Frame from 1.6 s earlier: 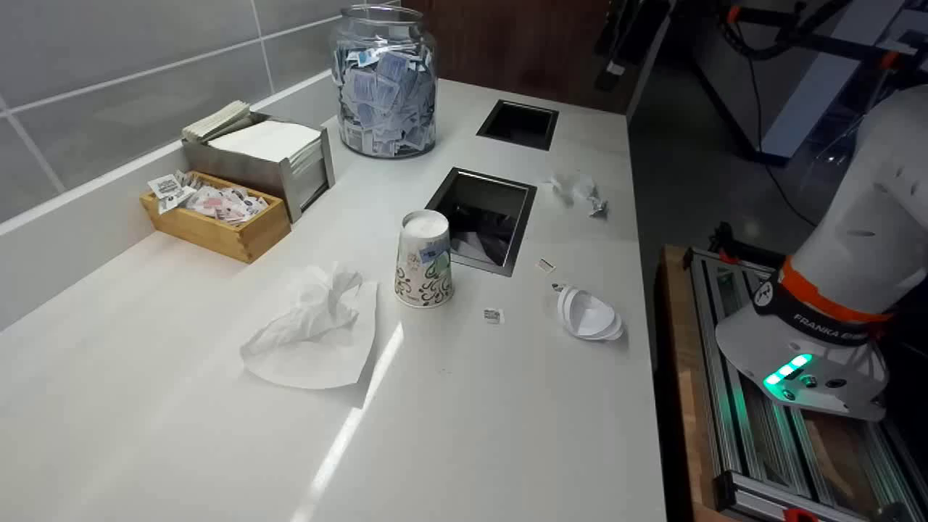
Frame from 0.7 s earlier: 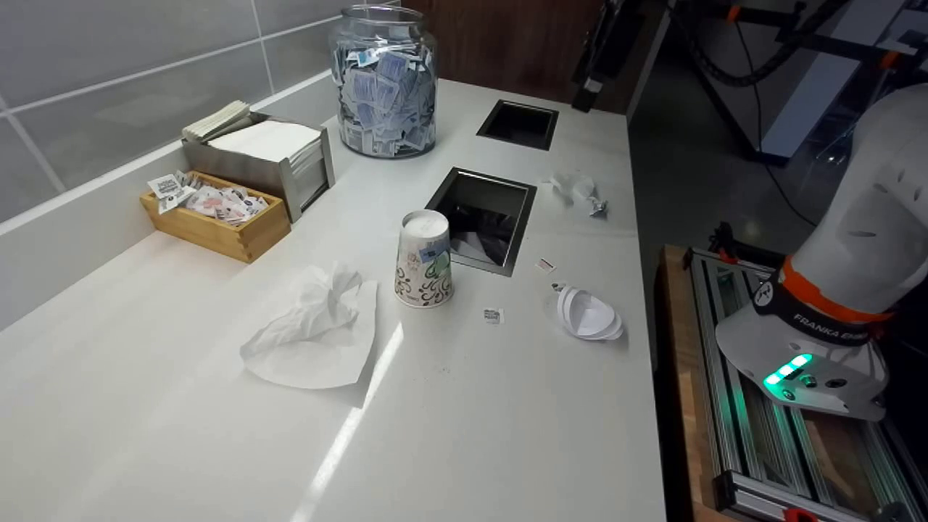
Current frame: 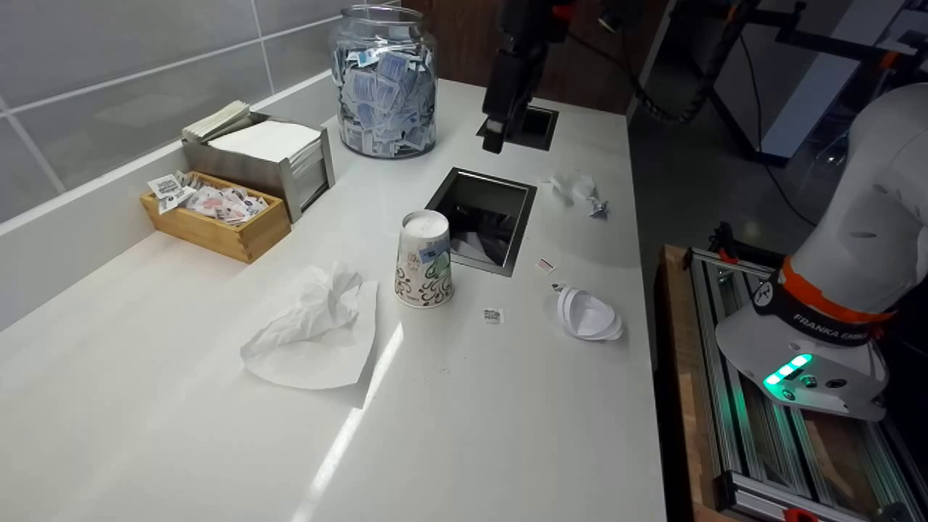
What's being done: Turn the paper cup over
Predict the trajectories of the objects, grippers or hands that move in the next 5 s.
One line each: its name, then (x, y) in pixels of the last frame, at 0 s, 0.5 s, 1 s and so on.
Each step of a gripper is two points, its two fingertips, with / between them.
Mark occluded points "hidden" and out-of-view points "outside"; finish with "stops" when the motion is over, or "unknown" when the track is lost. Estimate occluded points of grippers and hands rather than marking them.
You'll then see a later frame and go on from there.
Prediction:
patterned paper cup: (423, 261) (423, 261) (423, 261) (423, 261) (423, 261) (423, 261) (423, 261) (423, 261) (417, 256) (399, 238) (386, 235)
gripper: (513, 130)/(495, 150) (483, 175)/(457, 205) (480, 177)/(454, 207) (472, 180)/(443, 208) (476, 188)/(443, 216) (458, 199)/(420, 226) (444, 214)/(403, 239) (437, 226)/(407, 245) (434, 224)/(406, 242) (411, 202)/(384, 225) (404, 204)/(379, 230)

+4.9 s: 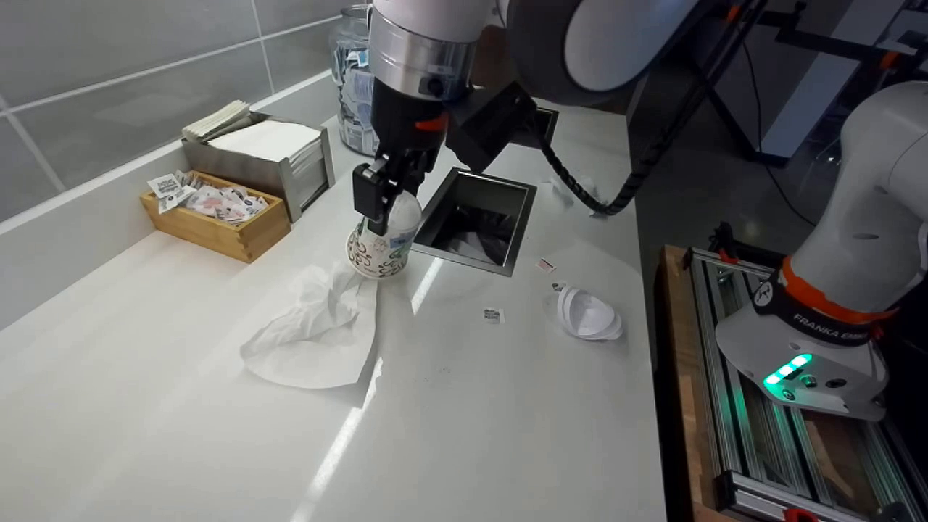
patterned paper cup: (386, 235) (387, 239) (388, 241) (383, 235) (383, 235) (383, 234) (383, 234) (382, 233) (366, 231) (354, 227) (358, 217)
gripper: (403, 204)/(378, 229) (404, 200)/(379, 227) (412, 193)/(377, 233) (414, 192)/(376, 229) (411, 168)/(366, 191) (413, 168)/(367, 187) (408, 179)/(362, 200) (395, 193)/(361, 211) (385, 196)/(355, 215) (366, 189)/(336, 216) (372, 184)/(343, 212)

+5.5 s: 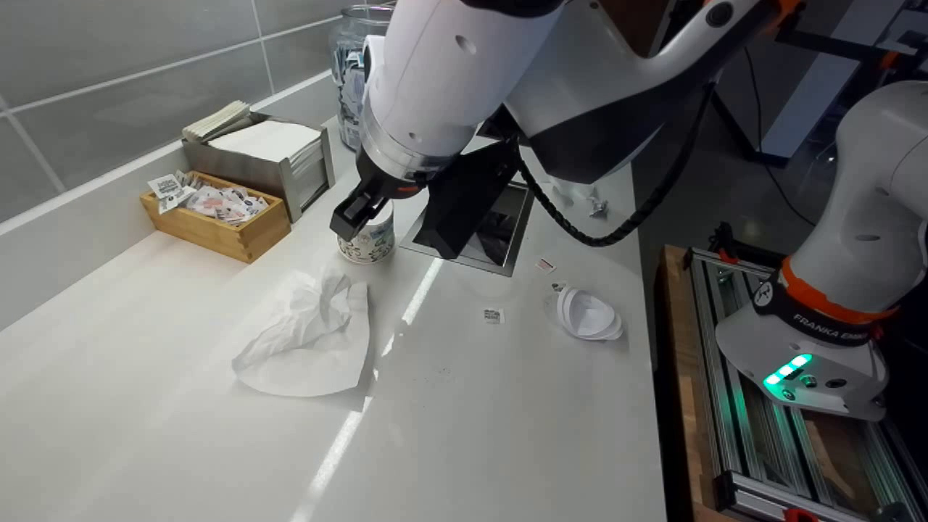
patterned paper cup: (365, 222) (363, 218) (357, 213) (352, 209) stops
gripper: (382, 191)/(349, 228) (385, 191)/(344, 237) (397, 168)/(352, 203) (401, 140)/(351, 160) (393, 148)/(341, 160) (385, 160)/(333, 172) (382, 159)/(329, 170) (379, 162)/(324, 169) (374, 172)/(317, 176) (370, 187)/(331, 191) (360, 185)/(321, 197)

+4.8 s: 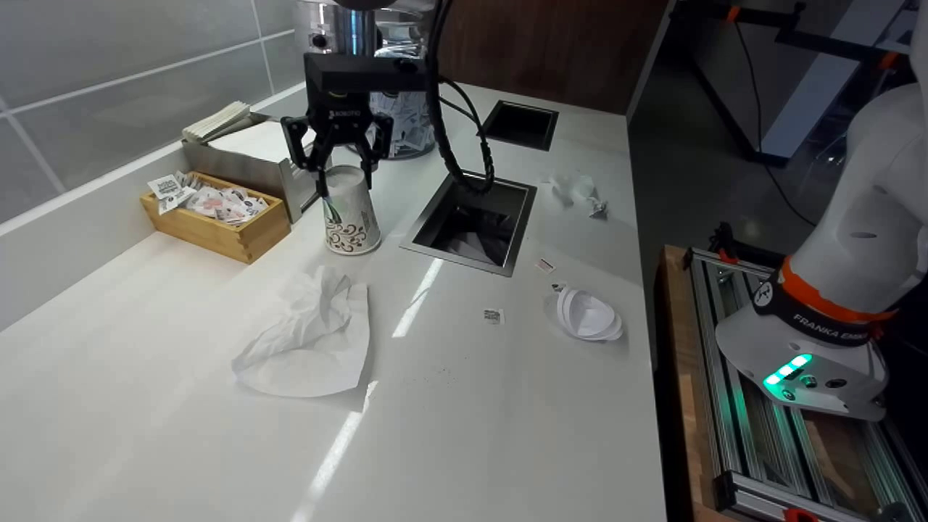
patterned paper cup: (349, 212) (340, 205) (353, 197) (366, 196) (374, 207) (372, 211) (370, 213) stops
gripper: (366, 187)/(327, 194) (353, 182)/(315, 199) (362, 160)/(326, 177) (380, 175)/(344, 191) (394, 181)/(345, 204) (396, 180)/(343, 204) (403, 155)/(349, 171) (419, 142)/(366, 143) (436, 138)/(385, 140) (427, 152)/(378, 155) (415, 172)/(366, 176)

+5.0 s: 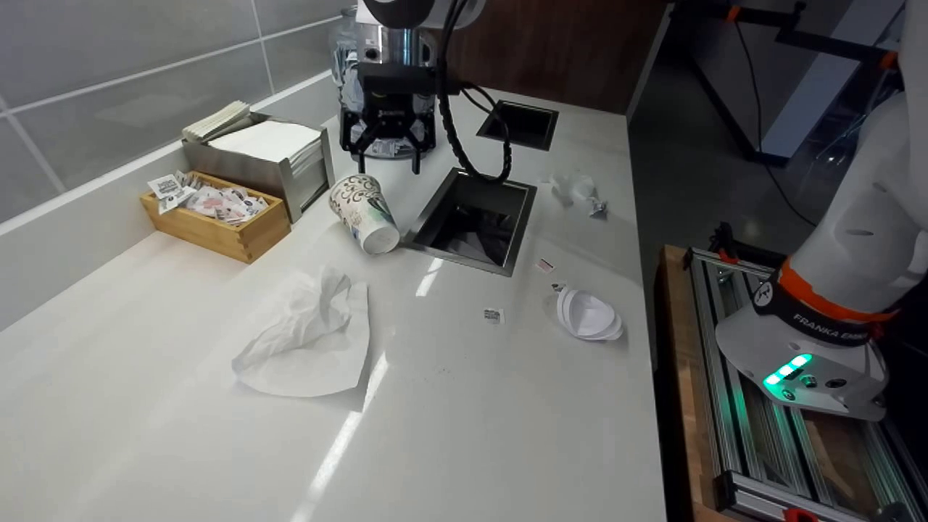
patterned paper cup: (364, 213) (368, 213) (362, 210) (358, 206) (361, 200) (365, 196) (371, 190) (372, 193) (370, 202) (371, 207) (375, 209)
gripper: (415, 172)/(366, 176) (403, 190)/(373, 193) (381, 191)/(378, 191) (365, 181)/(363, 181) (367, 168)/(365, 169) (364, 158)/(362, 158) (376, 146)/(374, 147) (377, 152)/(376, 152) (377, 164)/(375, 165) (373, 166)/(366, 168) (384, 157)/(349, 164)

